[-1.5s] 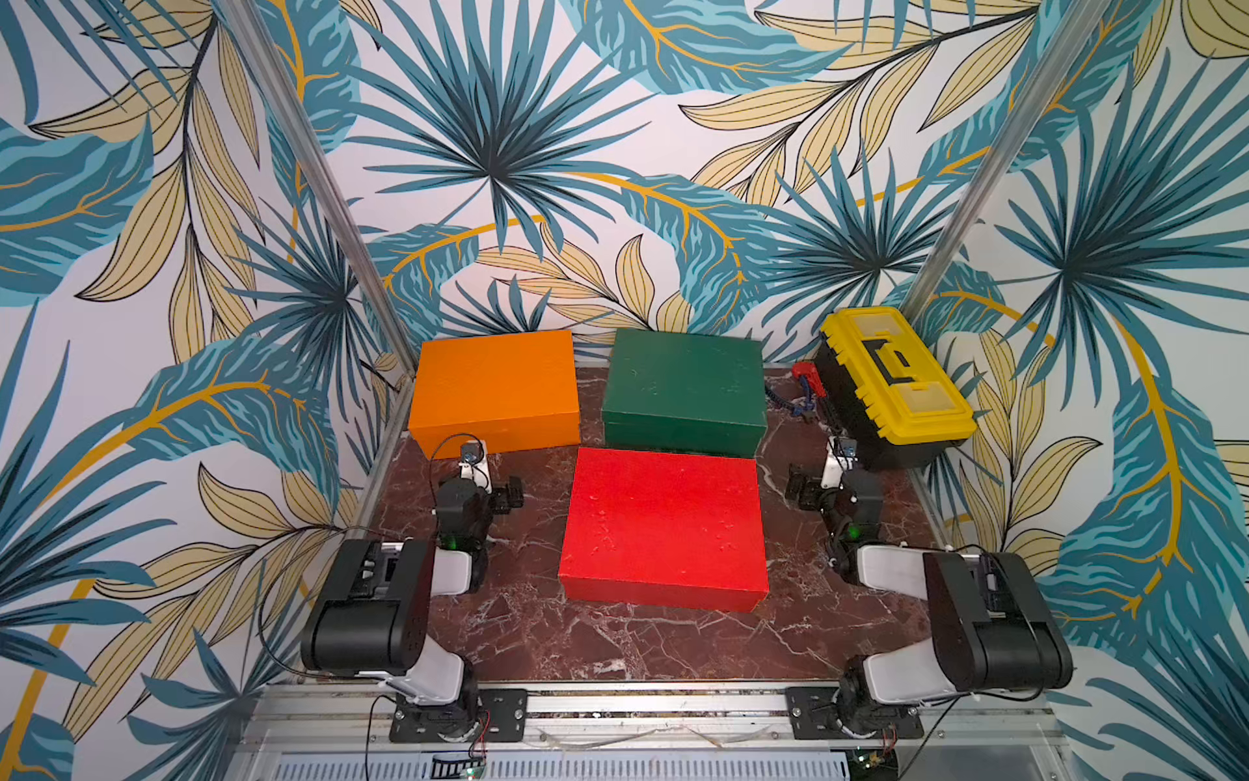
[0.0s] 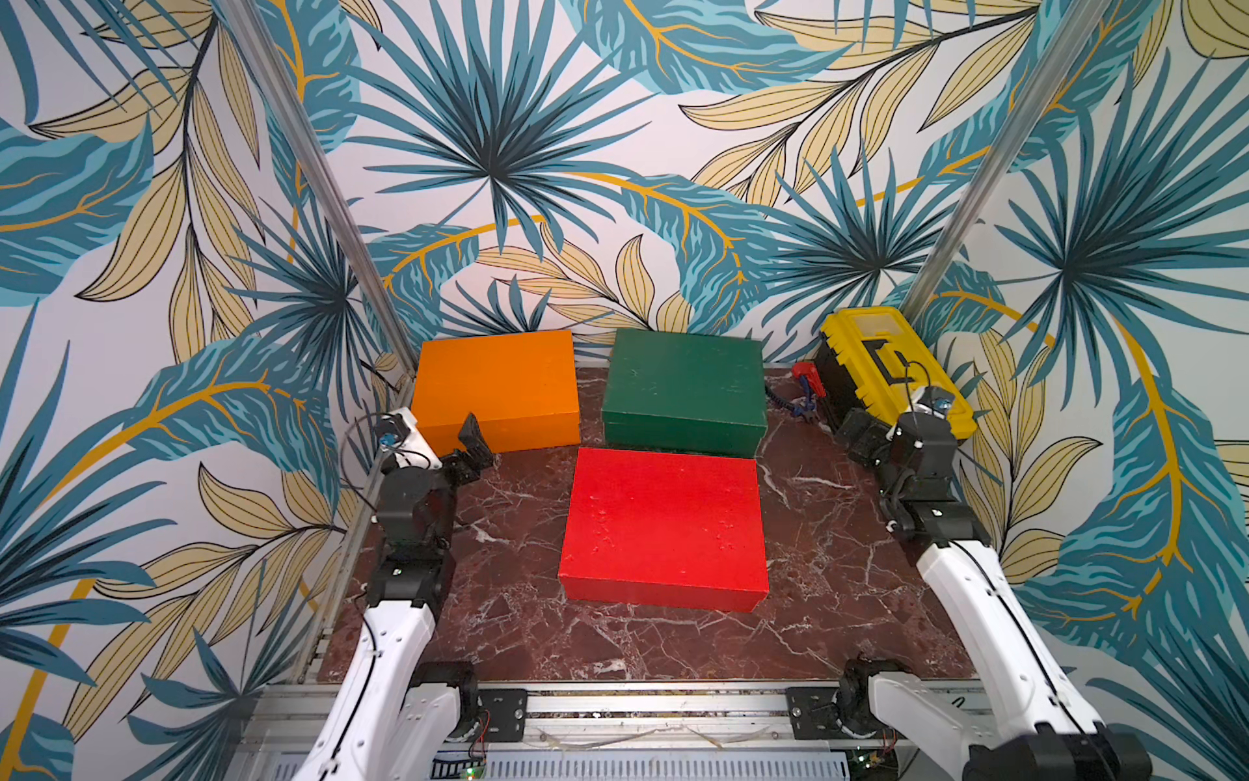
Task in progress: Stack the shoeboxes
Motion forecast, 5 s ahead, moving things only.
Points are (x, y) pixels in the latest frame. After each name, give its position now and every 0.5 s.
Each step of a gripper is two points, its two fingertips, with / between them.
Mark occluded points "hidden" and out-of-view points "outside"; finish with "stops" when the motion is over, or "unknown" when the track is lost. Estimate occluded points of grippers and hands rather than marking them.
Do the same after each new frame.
red shoebox: (663, 529) (663, 529) (663, 529) (663, 529) (660, 529) (655, 529) (645, 526) (639, 522) stops
robot's left gripper: (417, 434)/(471, 415) (449, 488)/(487, 457) (514, 522)/(557, 501) (534, 523)/(577, 508) (553, 513)/(590, 500) (560, 514)/(594, 501) (553, 515)/(587, 499) (544, 529)/(579, 513) stops
robot's right gripper: (854, 410)/(905, 435) (847, 482)/(890, 507) (753, 497)/(792, 516) (738, 503)/(773, 521) (721, 500)/(752, 517) (712, 501)/(742, 518) (698, 499)/(728, 515) (691, 493)/(722, 508) (692, 500)/(724, 516) stops

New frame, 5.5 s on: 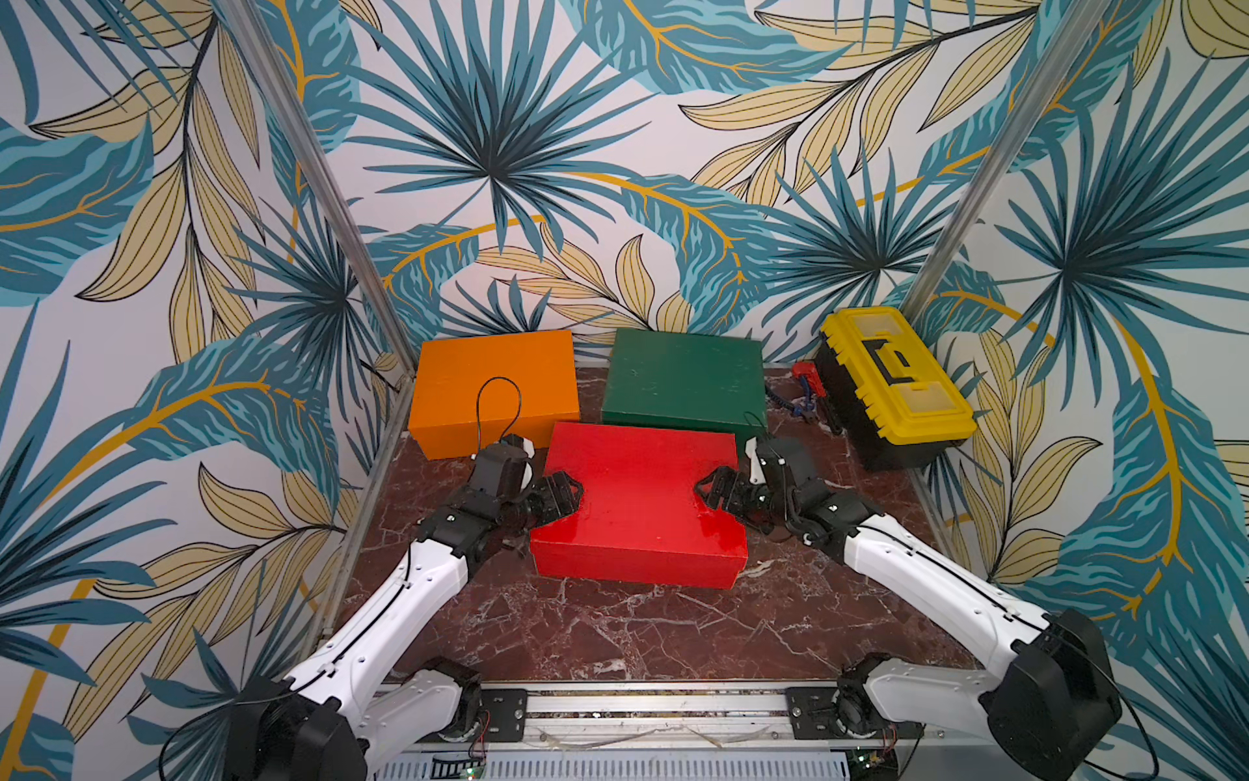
red shoebox: (640, 506) (647, 482) (668, 437) (686, 408) (693, 380) (691, 365) (695, 363) (695, 359) (693, 355) (702, 352) (704, 358)
robot's left gripper: (548, 504)/(583, 489) (550, 475)/(587, 461) (571, 416)/(609, 403) (592, 382)/(630, 371) (611, 356)/(647, 345) (609, 352)/(644, 341) (615, 354)/(650, 342) (616, 352)/(654, 338) stops
robot's right gripper: (693, 484)/(725, 499) (700, 464)/(732, 480) (719, 422)/(755, 440) (738, 390)/(773, 411) (748, 350)/(779, 373) (737, 336)/(766, 357) (741, 332)/(769, 353) (742, 328)/(769, 349) (742, 322)/(767, 344) (753, 314)/(777, 339) (753, 324)/(780, 349)

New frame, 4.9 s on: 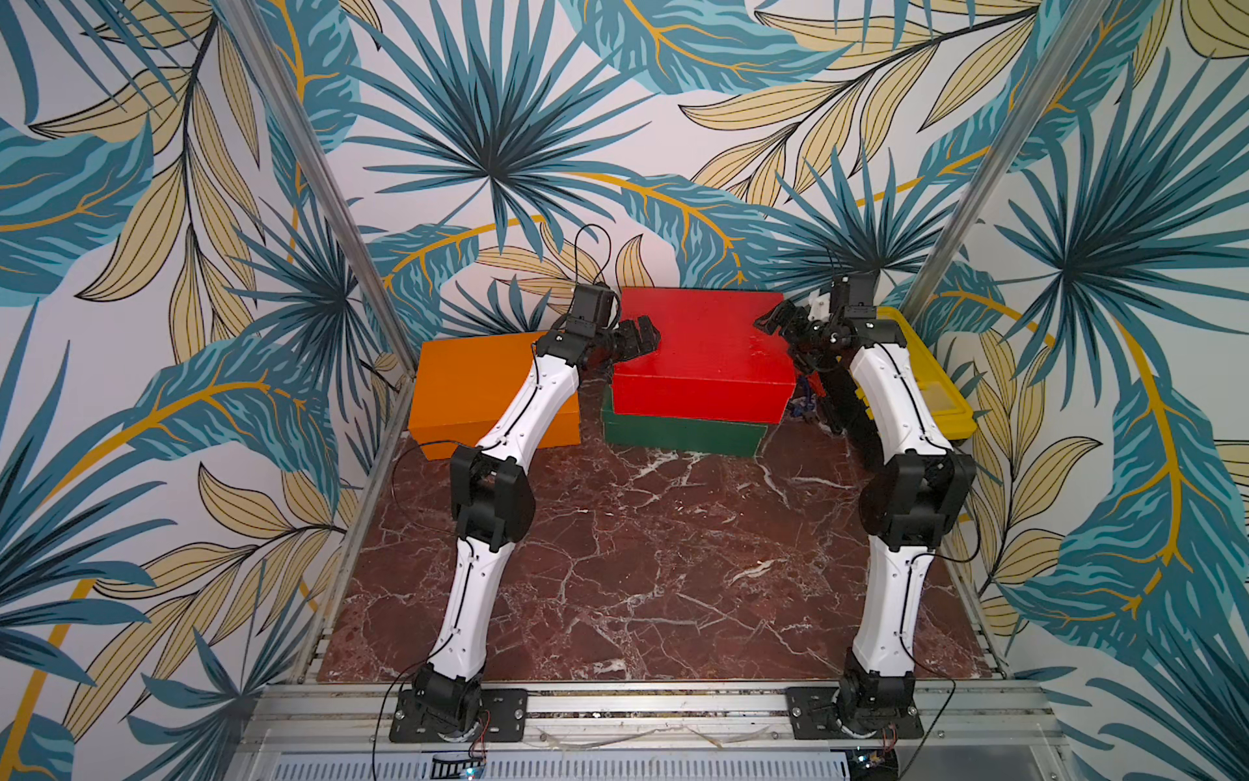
robot's left gripper: (624, 351)/(663, 336) (621, 350)/(659, 334) (597, 349)/(633, 331) (597, 349)/(633, 331) (597, 349)/(633, 331) (580, 363)/(619, 345) (562, 411)/(602, 396) (578, 428)/(616, 415) (566, 432)/(603, 416) (567, 409)/(603, 394) (572, 416)/(608, 403)
robot's right gripper: (755, 318)/(781, 344) (753, 335)/(785, 358) (752, 340)/(785, 362) (776, 333)/(807, 357) (764, 332)/(786, 352) (766, 329)/(795, 351) (795, 398)/(824, 419) (776, 400)/(800, 416) (754, 384)/(777, 396) (793, 369)/(816, 384) (801, 362)/(816, 383)

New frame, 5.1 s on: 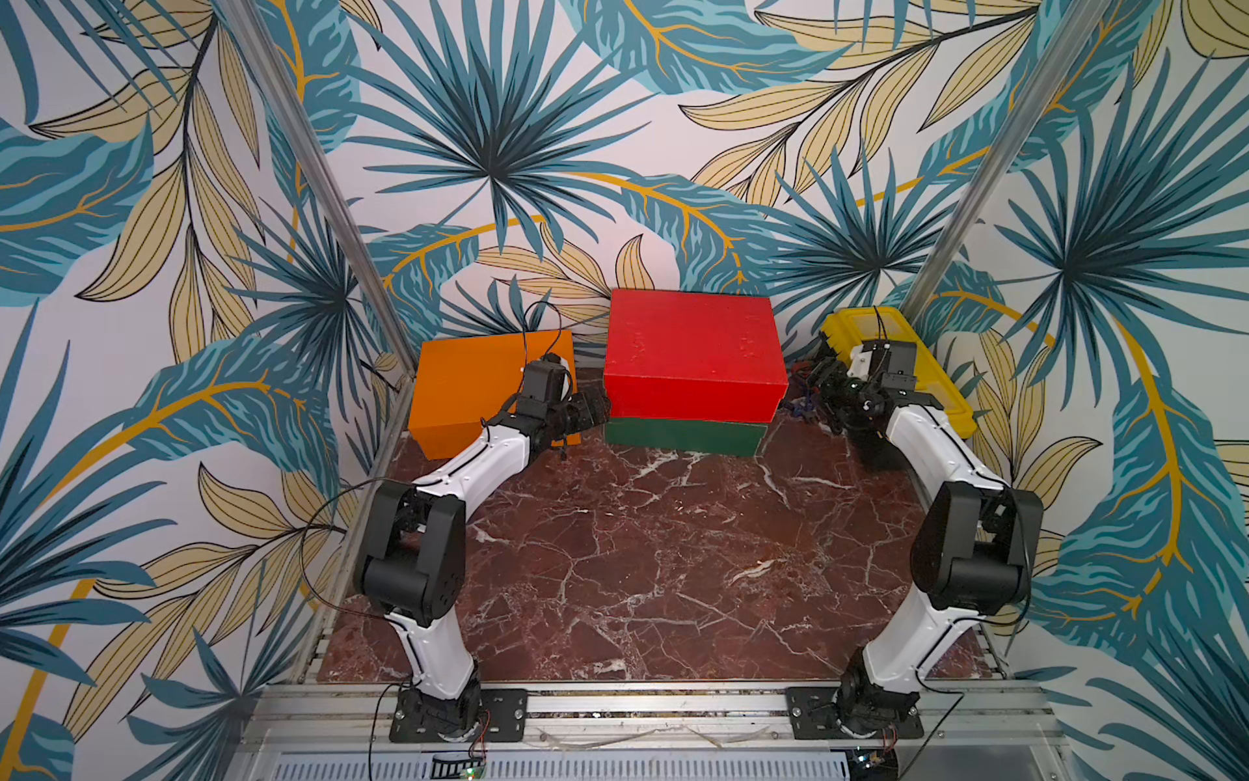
robot's left gripper: (572, 415)/(608, 402) (570, 413)/(605, 399) (543, 396)/(582, 382) (386, 426)/(434, 388) (361, 468)/(390, 423) (372, 436)/(399, 402) (398, 430)/(417, 404) (417, 425)/(431, 403) (420, 423)/(430, 407) (422, 447)/(431, 432) (413, 456)/(426, 435)
robot's right gripper: (797, 366)/(812, 387) (783, 375)/(798, 394) (825, 365)/(848, 387) (648, 442)/(681, 443) (536, 463)/(575, 456) (563, 494)/(601, 485) (550, 502)/(588, 491) (536, 518)/(575, 504) (532, 520)/(572, 505) (534, 519)/(576, 503) (527, 407)/(573, 400)

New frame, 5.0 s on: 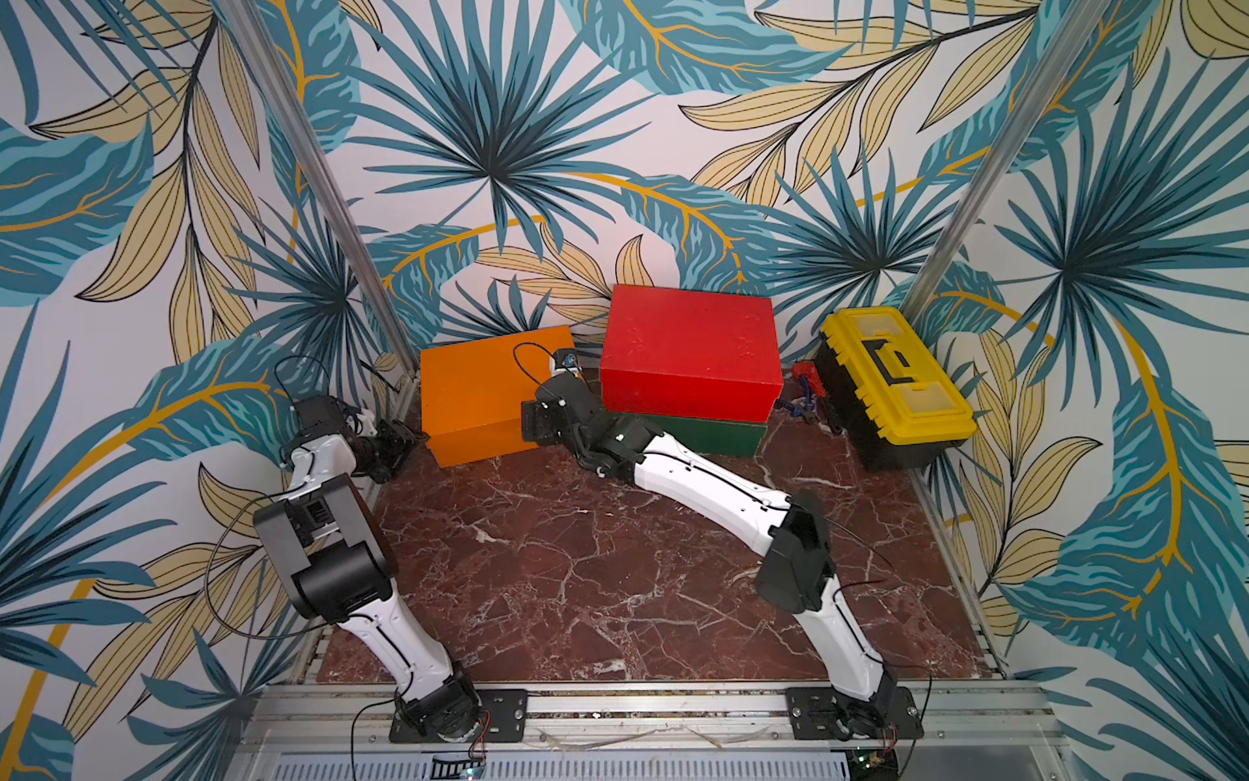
robot's left gripper: (413, 456)/(426, 435) (408, 433)/(423, 411) (405, 429)/(422, 408) (402, 403)/(430, 381) (410, 385)/(443, 368) (374, 374)/(407, 345) (354, 387)/(390, 346) stops
robot's right gripper: (525, 408)/(571, 401) (554, 407)/(598, 399) (543, 419)/(586, 410) (551, 455)/(591, 448) (524, 427)/(558, 437) (512, 413)/(535, 434) (520, 411)/(538, 432) (526, 402)/(540, 423) (528, 399)/(537, 415) (530, 404)/(536, 415) (537, 412)/(541, 421)

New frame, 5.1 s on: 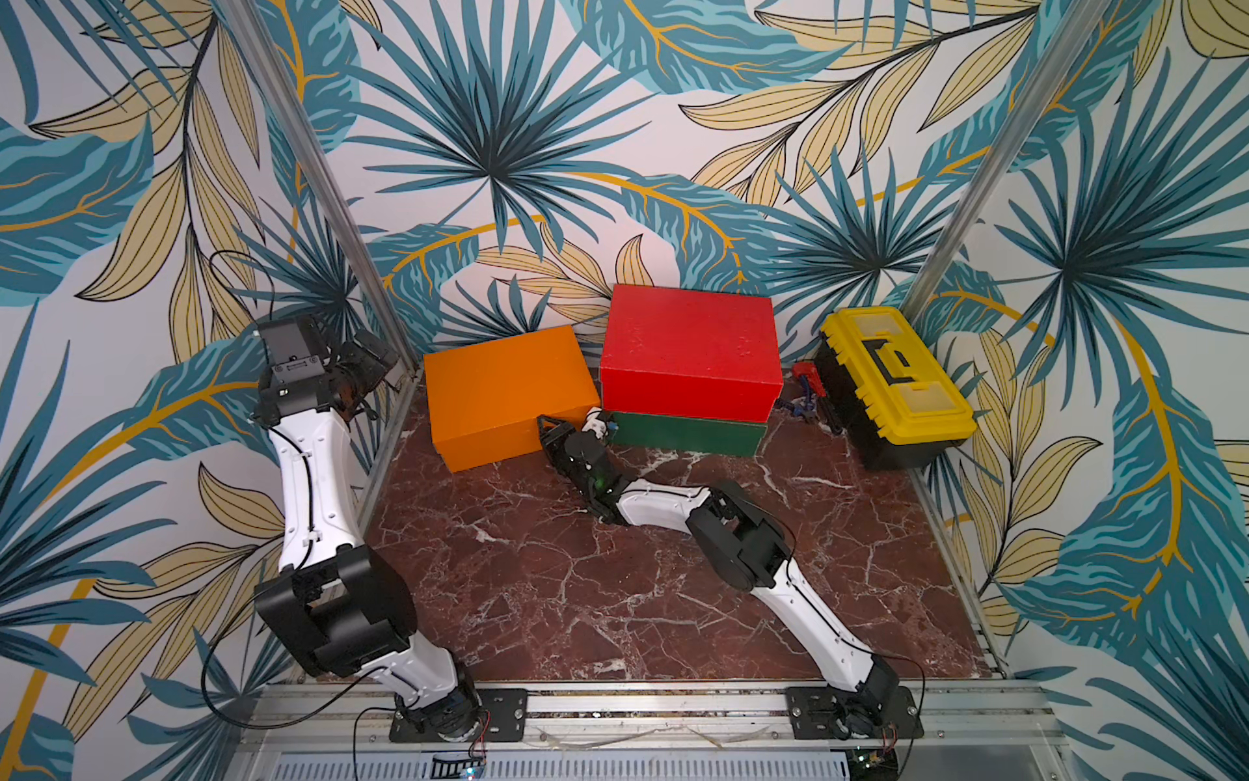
robot's right gripper: (540, 416)/(545, 425) (534, 433)/(545, 451) (556, 402)/(567, 425) (555, 389)/(565, 412) (550, 390)/(560, 413) (540, 396)/(551, 419) (537, 396)/(545, 413) (538, 400)/(544, 411) (538, 423)/(541, 433) (518, 464)/(523, 473) (575, 414)/(601, 430)

